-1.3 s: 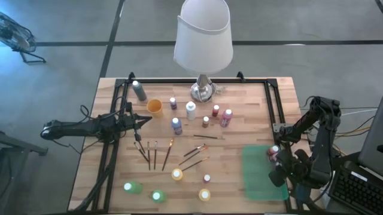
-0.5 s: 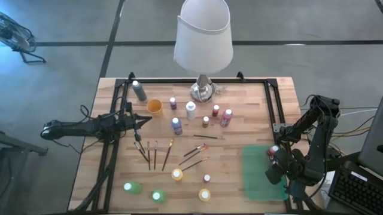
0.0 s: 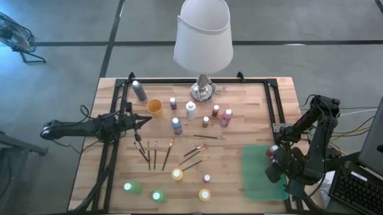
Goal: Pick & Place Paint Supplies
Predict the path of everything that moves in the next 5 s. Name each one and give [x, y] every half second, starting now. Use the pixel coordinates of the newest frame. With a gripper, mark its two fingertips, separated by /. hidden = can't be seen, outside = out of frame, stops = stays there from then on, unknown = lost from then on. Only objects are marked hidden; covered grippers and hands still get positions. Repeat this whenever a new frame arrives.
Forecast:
robot's right gripper: [274, 164]/[278, 161] [274, 165]/[279, 162] [274, 166]/[280, 161] [275, 165]/[281, 160] [277, 164]/[283, 159] [262, 161]/[265, 155] [247, 142]/[250, 138] [231, 123]/[233, 118] [221, 110]/[224, 104] stops

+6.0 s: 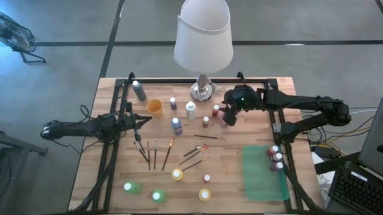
large pink paint bottle: [226, 118] [226, 118] [226, 118] [226, 118] [226, 118] [226, 118] [227, 119] [229, 119] [232, 123] [240, 135] [254, 146]
robot's right gripper: [219, 109]/[221, 103] [215, 111]/[218, 105] [215, 111]/[218, 105] [226, 112]/[229, 106] [226, 116]/[230, 108] [225, 116]/[228, 110] [226, 114]/[228, 110] [226, 114]/[228, 110] [232, 118]/[234, 114] [244, 132]/[244, 128] [258, 142]/[259, 138]

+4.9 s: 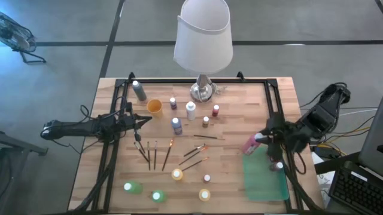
large pink paint bottle: [253, 144] [259, 152] [260, 152] [260, 152] [261, 152] [262, 152] [266, 151] stops
robot's right gripper: [256, 140]/[257, 136] [262, 150]/[263, 145] [262, 150]/[264, 146] [262, 149]/[264, 146] [264, 150]/[266, 146] [265, 150]/[267, 146] [267, 150]/[269, 146] [265, 149]/[268, 145] [266, 149]/[270, 144] [267, 150]/[271, 144] [260, 147]/[263, 140]

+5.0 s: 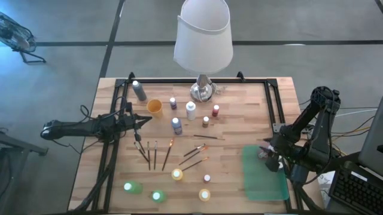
robot's right gripper: [260, 147]/[263, 140] [250, 140]/[252, 135] [242, 127]/[244, 121] [228, 119]/[230, 114] [222, 112]/[225, 106] [219, 109]/[222, 103] [214, 110]/[217, 104] [211, 110]/[214, 105] [213, 109]/[216, 104] stops

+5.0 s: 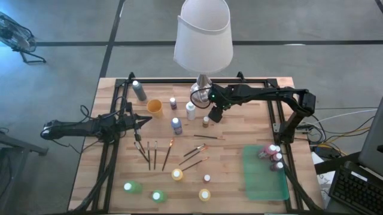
small red paint bottle: hidden hidden hidden hidden [249, 164] [266, 177] [276, 176] [279, 175] stops
robot's right gripper: [214, 110]/[217, 105] [215, 110]/[217, 107] [220, 111]/[222, 108] [237, 134]/[238, 130] [253, 167]/[253, 162] [270, 179]/[272, 175] [277, 179]/[280, 175] [280, 177]/[283, 174] stops

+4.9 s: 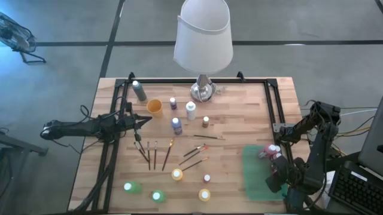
robot's right gripper: [278, 175]/[282, 173] [278, 176]/[284, 172] [279, 176]/[285, 171] [283, 173]/[289, 168] [255, 165]/[258, 159] [239, 140]/[242, 135] [222, 153]/[223, 147] [217, 179]/[216, 169] [213, 193]/[210, 181] [210, 201]/[207, 187] [207, 203]/[204, 190]

